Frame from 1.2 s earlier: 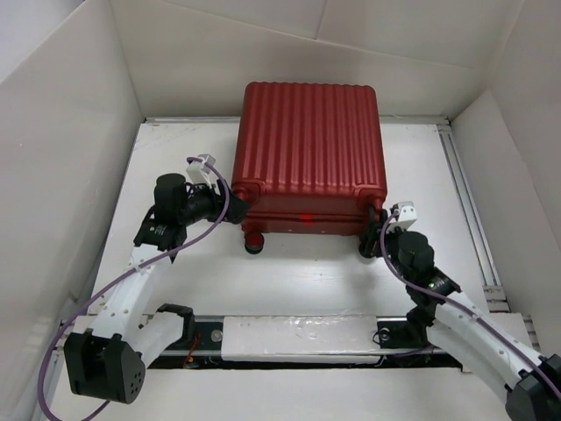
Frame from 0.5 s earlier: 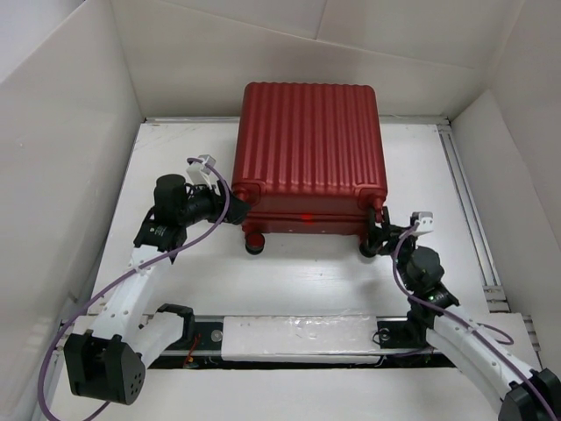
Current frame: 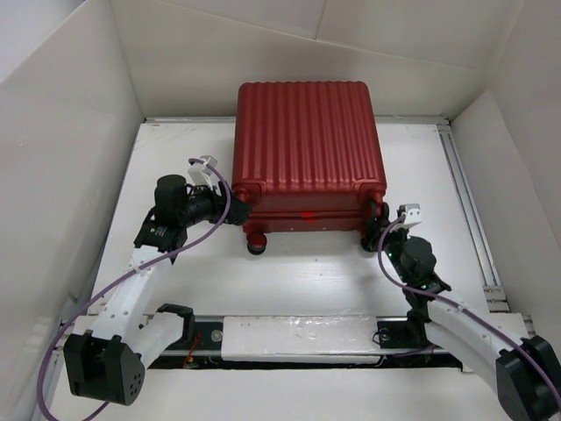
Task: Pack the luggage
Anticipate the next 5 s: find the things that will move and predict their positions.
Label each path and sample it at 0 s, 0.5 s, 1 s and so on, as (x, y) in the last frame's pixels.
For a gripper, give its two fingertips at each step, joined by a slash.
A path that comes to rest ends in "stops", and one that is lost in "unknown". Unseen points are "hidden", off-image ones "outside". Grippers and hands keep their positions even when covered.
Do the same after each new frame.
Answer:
red hard-shell suitcase: (307, 160) (307, 160) (307, 160) (307, 161) (307, 161) (307, 161) (307, 161) (307, 161) (316, 155) (330, 147) (331, 146)
robot's left gripper: (238, 205)/(250, 206) (237, 205)/(250, 206) (238, 205)/(250, 207) (239, 206)/(251, 208) (238, 208)/(250, 210) (240, 210)/(251, 211) (214, 182)/(241, 188) (188, 194)/(217, 188) (195, 199)/(217, 196) (230, 195)/(245, 196) (283, 179)/(300, 183)
robot's right gripper: (364, 220)/(371, 219) (373, 218)/(373, 218) (342, 231)/(342, 231) (264, 232)/(264, 232) (216, 230)/(216, 230) (219, 245)/(228, 240) (239, 242)/(266, 231) (222, 218)/(253, 210) (233, 205)/(250, 205) (298, 208)/(312, 206) (303, 205)/(318, 202)

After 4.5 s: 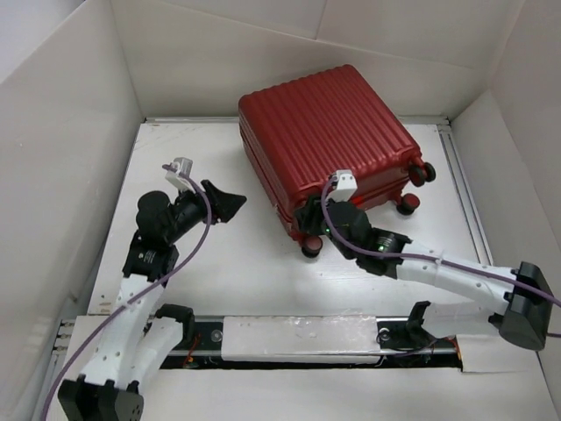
robot's left gripper: (230, 195)/(245, 196) (282, 179)/(299, 183) (283, 244)/(299, 248) (286, 227)/(304, 230) (288, 224)/(305, 227) (298, 220)/(301, 220) (261, 203)/(264, 202) (287, 223)/(299, 226) (295, 218)/(310, 224) (297, 219)/(300, 220) (286, 207)/(288, 208)
robot's right gripper: (298, 208)/(313, 206) (303, 205)/(318, 202) (302, 205)/(316, 202) (301, 205)/(315, 202) (303, 205)/(317, 201) (306, 205)/(320, 201) (311, 206)/(326, 203) stops

